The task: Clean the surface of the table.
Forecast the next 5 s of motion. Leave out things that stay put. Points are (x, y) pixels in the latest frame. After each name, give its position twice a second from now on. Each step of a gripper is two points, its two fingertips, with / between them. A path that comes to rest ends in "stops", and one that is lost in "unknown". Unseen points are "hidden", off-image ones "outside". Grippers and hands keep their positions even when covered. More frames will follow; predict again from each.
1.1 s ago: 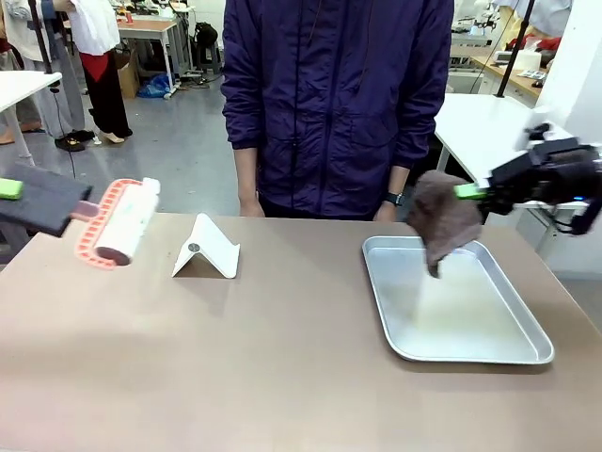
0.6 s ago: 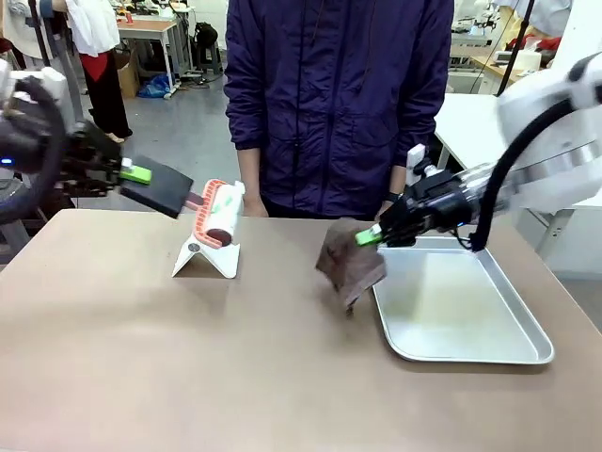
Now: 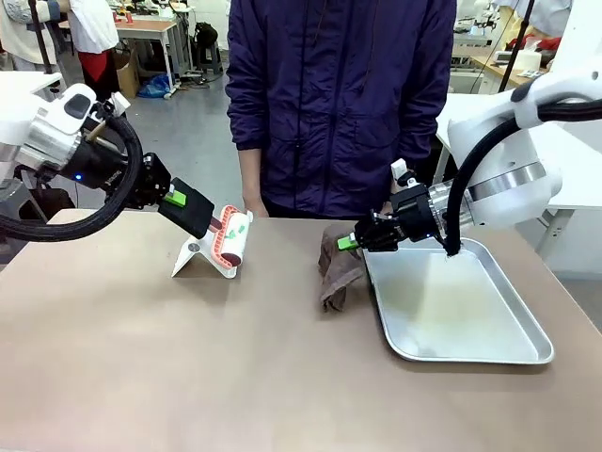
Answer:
brown cloth: (340, 265) (341, 265) (336, 269) (328, 277) (325, 280) stops
robot's left gripper: (185, 202)/(178, 207) (187, 204)/(180, 208) (190, 208)/(183, 213) (196, 209)/(188, 214) (199, 213)/(191, 217) (201, 212)/(193, 217) (199, 208)/(191, 213) (199, 209)/(191, 213) (198, 209)/(184, 216) (197, 196)/(166, 212) (180, 181)/(148, 204)
robot's right gripper: (341, 248)/(339, 247) (341, 249)/(340, 248) (331, 252)/(330, 251) (328, 264)/(326, 263) (329, 264)/(327, 263) (329, 268)/(327, 267) (329, 269)/(327, 268) (330, 269)/(328, 268) (340, 275)/(322, 262) (337, 273)/(321, 261) (352, 257)/(331, 238)

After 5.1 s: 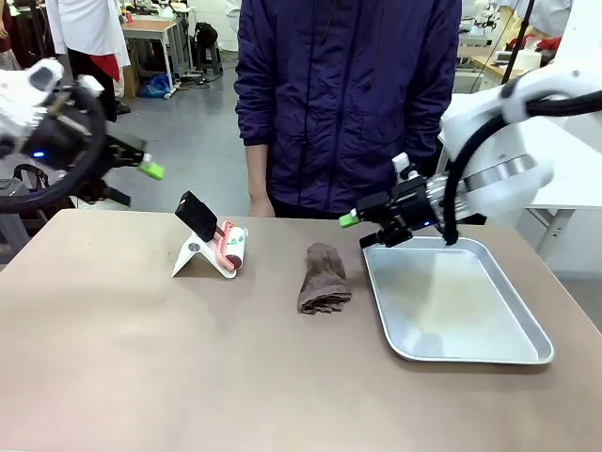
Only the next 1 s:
robot's left gripper: (168, 178)/(139, 203) (71, 181)/(69, 218) (12, 190)/(39, 228)
robot's right gripper: (357, 249)/(338, 228) (399, 236)/(398, 204) (444, 235)/(453, 199)

